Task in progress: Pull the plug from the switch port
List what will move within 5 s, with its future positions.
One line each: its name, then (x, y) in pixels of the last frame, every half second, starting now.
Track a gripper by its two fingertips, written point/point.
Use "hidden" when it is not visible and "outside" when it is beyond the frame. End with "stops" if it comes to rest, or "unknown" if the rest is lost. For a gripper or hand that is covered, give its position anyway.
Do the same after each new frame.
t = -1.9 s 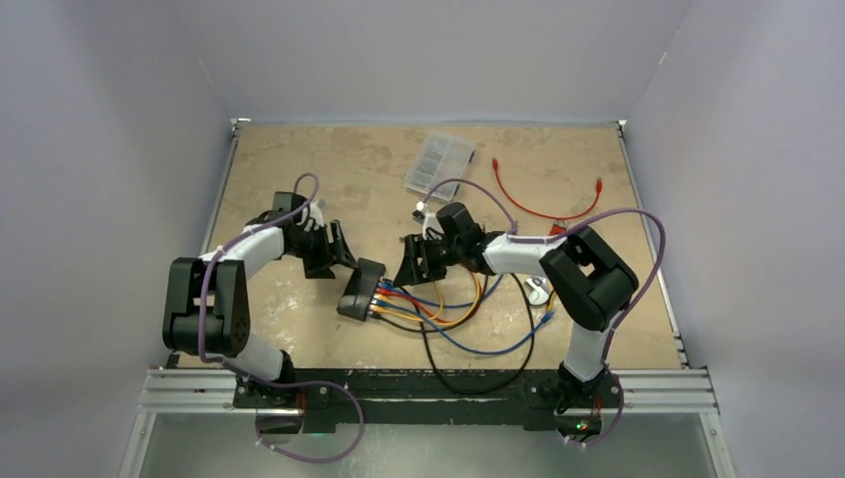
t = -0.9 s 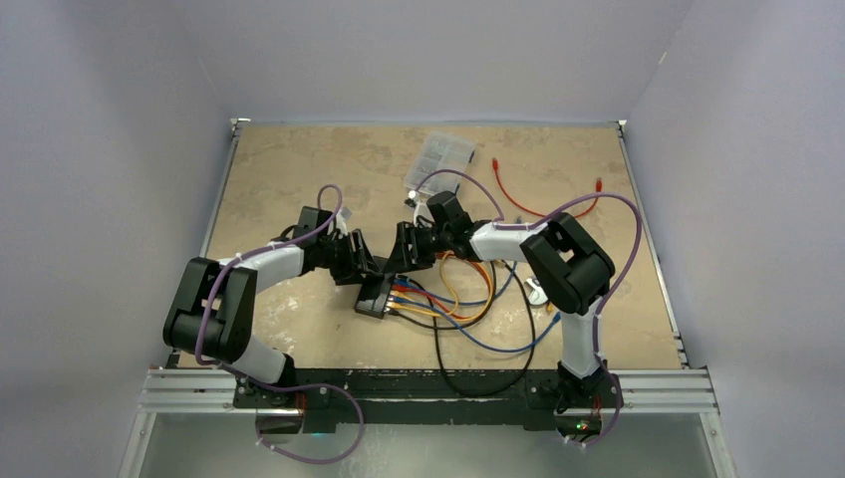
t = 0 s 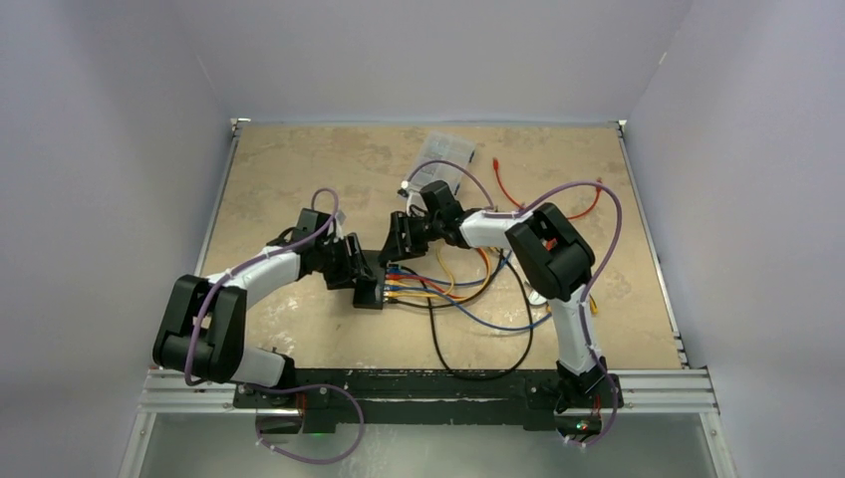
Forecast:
robot's left gripper: (358, 283)/(374, 276) (355, 267)/(372, 259) (346, 258)/(365, 249) (346, 270)/(364, 262) (352, 281)/(365, 274) (355, 280)/(366, 274) (355, 280)/(366, 274) (356, 280)/(366, 274) (356, 280)/(366, 274) (358, 278)/(366, 274) (362, 276)/(367, 274)
robot's right gripper: (380, 259)/(391, 259) (399, 252)/(409, 253) (401, 283)/(405, 283) (397, 273)/(405, 274) (402, 275)/(407, 276) (397, 277)/(401, 279) (391, 281)/(395, 283) (387, 277)/(391, 280) (388, 277)/(389, 278) (389, 278)/(391, 278) (398, 277)/(399, 278)

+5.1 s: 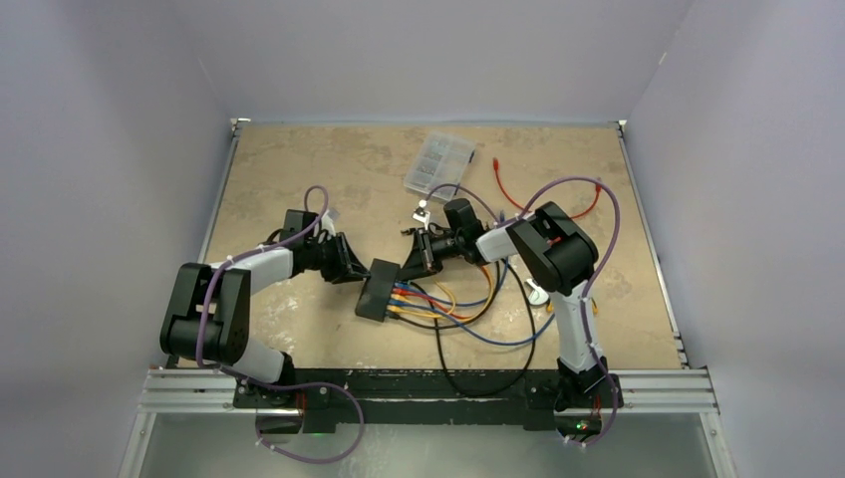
black network switch: (378, 289) (383, 287) (378, 287) (374, 287) (371, 287) (369, 286) (360, 282) stops
robot's left gripper: (363, 276)/(367, 274) (353, 278)/(364, 273) (358, 267)/(372, 265) (374, 279)/(392, 282) (375, 277)/(387, 281) (377, 278)/(385, 279) (365, 273)/(373, 274) (367, 273)/(376, 274) (372, 262)/(390, 262) (346, 246)/(362, 240) (323, 234)/(340, 230)
robot's right gripper: (400, 278)/(401, 278) (408, 277)/(409, 278) (398, 275)/(399, 276) (393, 275)/(395, 276) (393, 276)/(394, 276) (393, 276)/(395, 277) (395, 278)/(397, 278) (391, 243)/(393, 243) (398, 229)/(412, 228) (397, 258)/(412, 254) (403, 259)/(418, 254)

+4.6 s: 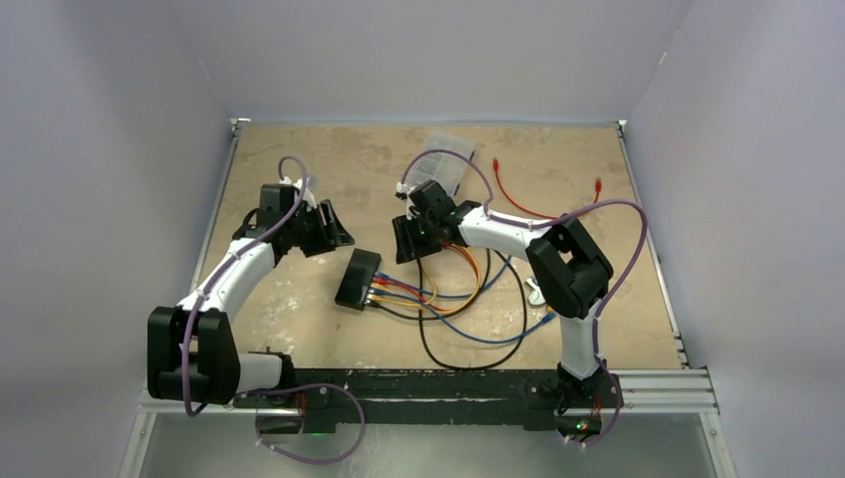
long black ethernet cable: (466, 300) (466, 300) (466, 300) (466, 300) (465, 300) (464, 273) (460, 228) (446, 193) (435, 176) (417, 180) (385, 251)
robot's left gripper: (337, 246)/(353, 240) (316, 233)/(335, 231) (316, 237)/(335, 235) stops
robot's right gripper: (399, 260)/(414, 255) (403, 259)/(419, 253) (401, 248)/(418, 242) (407, 253)/(421, 248) (409, 254)/(409, 254) (415, 202)/(415, 202) (437, 136)/(437, 136) (446, 78)/(446, 78) (467, 29)/(467, 29) (457, 51)/(458, 51) (417, 185)/(428, 185)

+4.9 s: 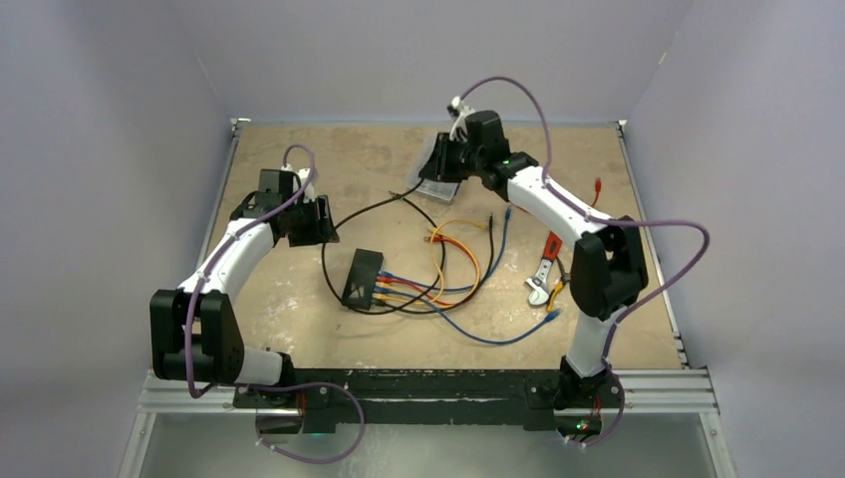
long black ethernet cable: (384, 251) (387, 252) (387, 252) (387, 252) (386, 247) (360, 174) (424, 136) (492, 98) (567, 143) (563, 164) (560, 171)
robot's right gripper: (420, 174)/(426, 174) (388, 218)/(409, 213) (348, 275)/(364, 261) (339, 292)/(351, 282) (335, 275)/(335, 275) (315, 174)/(315, 174) (348, 106)/(348, 106) (447, 58)/(447, 58) (528, 85)/(528, 85) (514, 136)/(514, 136) (499, 149)/(499, 149)

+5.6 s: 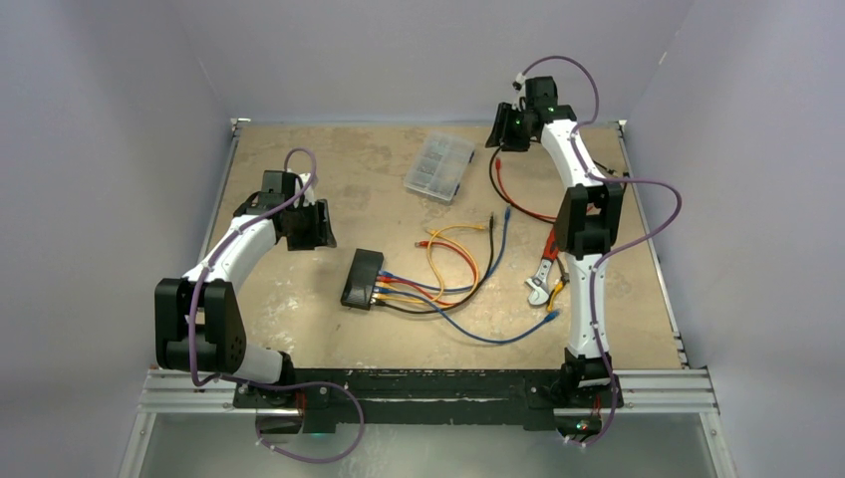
black network switch: (362, 279) (362, 279) (362, 279) (362, 279) (372, 284) (383, 289) stops
robot's left gripper: (317, 246)/(335, 243) (316, 246)/(335, 243) (316, 247)/(335, 244) (334, 264)/(350, 258) (362, 282)/(375, 277) (369, 275)/(382, 270) (366, 284)/(378, 281) stops
robot's right gripper: (487, 146)/(501, 149) (477, 155)/(501, 158) (421, 243)/(443, 240) (404, 271)/(421, 269) (401, 278)/(415, 277) (404, 281)/(418, 279) (408, 284)/(420, 283) (401, 279)/(411, 278) (401, 278)/(408, 277) (405, 274)/(413, 273) (418, 276)/(423, 276)

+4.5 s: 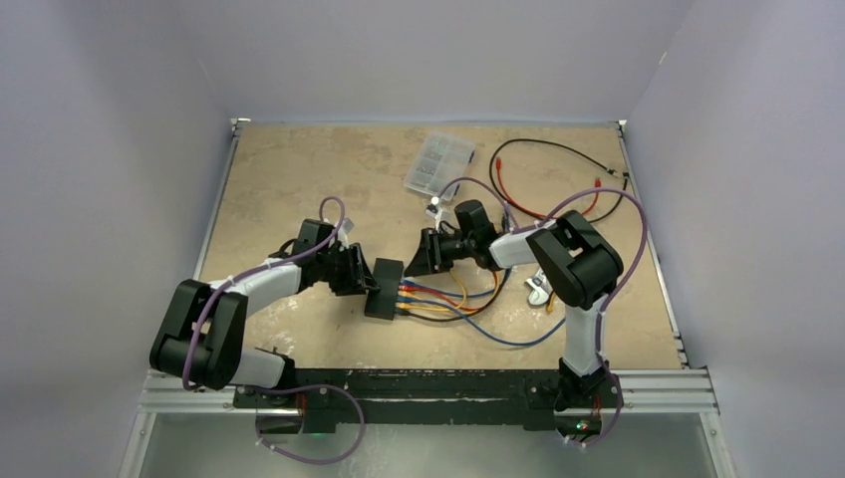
robot's left gripper: (368, 289)/(379, 286) (368, 289)/(379, 286) (369, 289)/(380, 285) (369, 289)/(380, 285) (368, 289)/(379, 285) (360, 281)/(373, 278) (376, 275)/(390, 276) (386, 286)/(403, 291) (388, 287)/(396, 290) stops

